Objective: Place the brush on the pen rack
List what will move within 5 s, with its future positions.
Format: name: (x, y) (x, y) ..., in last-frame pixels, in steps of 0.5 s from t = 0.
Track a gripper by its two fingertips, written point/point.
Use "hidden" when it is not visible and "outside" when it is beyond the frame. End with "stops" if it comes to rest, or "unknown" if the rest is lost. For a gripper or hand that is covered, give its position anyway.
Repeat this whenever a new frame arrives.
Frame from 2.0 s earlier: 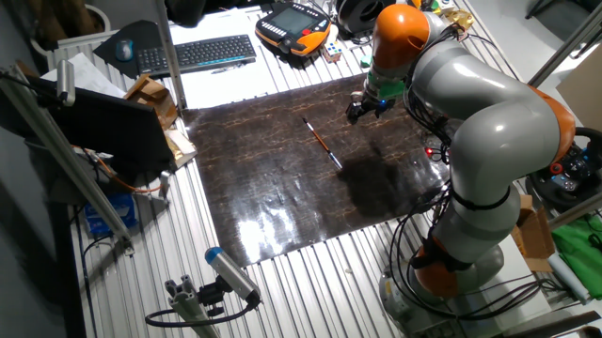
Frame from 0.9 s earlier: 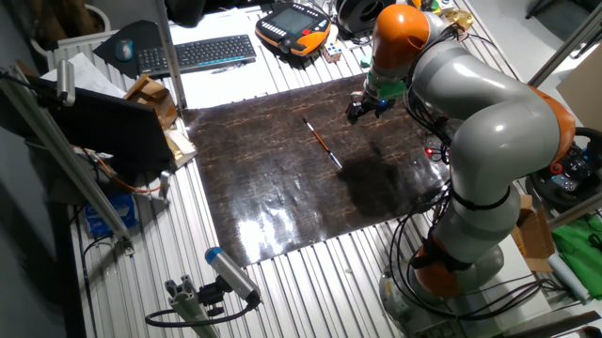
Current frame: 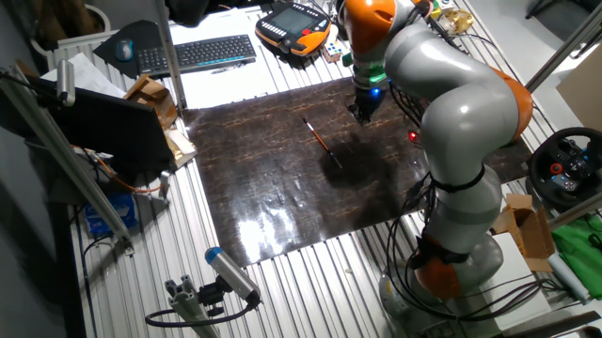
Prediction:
gripper: (360, 123)/(366, 120) (363, 122)/(363, 122) (363, 122)/(363, 122) (363, 122)/(363, 122) (346, 123)/(346, 123) (330, 127)/(330, 127) (327, 134)/(327, 134) (326, 139)/(326, 139) (324, 139)/(326, 138) (319, 142)/(327, 139) (319, 145)/(326, 141)

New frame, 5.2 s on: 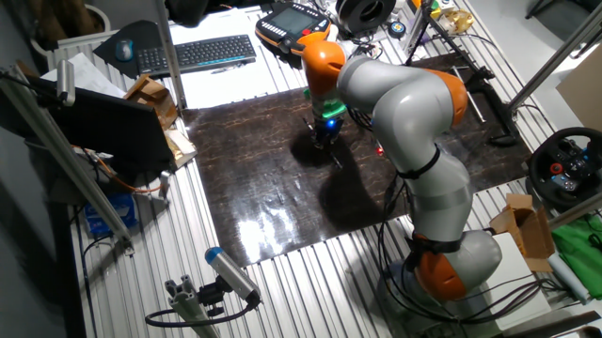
red-handled calligraphy brush: (323, 144) (323, 144) (326, 137) (331, 130) (340, 122) (345, 118) (348, 115) (356, 111) (369, 106) stops
gripper: (319, 145)/(326, 142) (321, 145)/(325, 143) (323, 142)/(324, 141) (328, 129)/(329, 129) (336, 119)/(337, 119) (342, 114)/(343, 114) (343, 113)/(345, 114) (352, 109)/(353, 110) (368, 105)/(369, 106) (371, 104)/(372, 105) (364, 105)/(366, 106)

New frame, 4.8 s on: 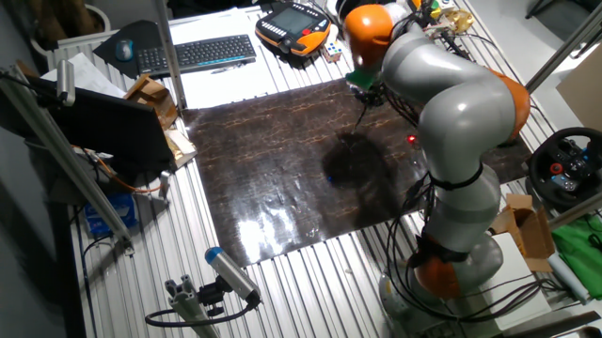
red-handled calligraphy brush: (366, 108) (368, 106) (375, 105) (388, 104) (396, 101) (399, 100) (396, 100) (396, 99) (401, 97) (405, 95) (407, 93)
gripper: (364, 106)/(366, 106) (364, 105)/(366, 106) (372, 104)/(373, 105) (389, 99)/(391, 100) (399, 96)/(401, 97) (400, 95)/(401, 96) (397, 95)/(398, 96) (398, 94)/(399, 96) (405, 90)/(407, 92) (408, 89)/(409, 90) (410, 88)/(412, 89)

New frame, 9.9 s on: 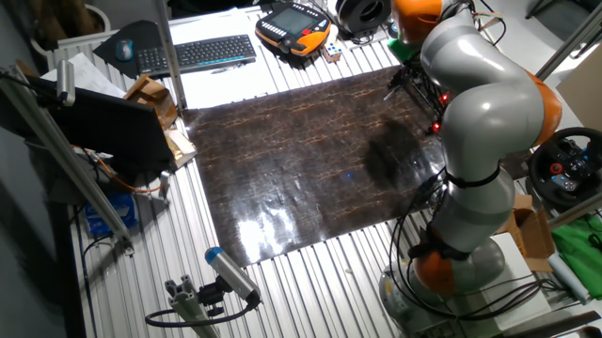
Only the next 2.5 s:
gripper: (408, 78)/(409, 79) (409, 78)/(411, 80) (409, 78)/(412, 81) (403, 82)/(403, 83) (389, 98)/(389, 98) (379, 109)/(379, 109)

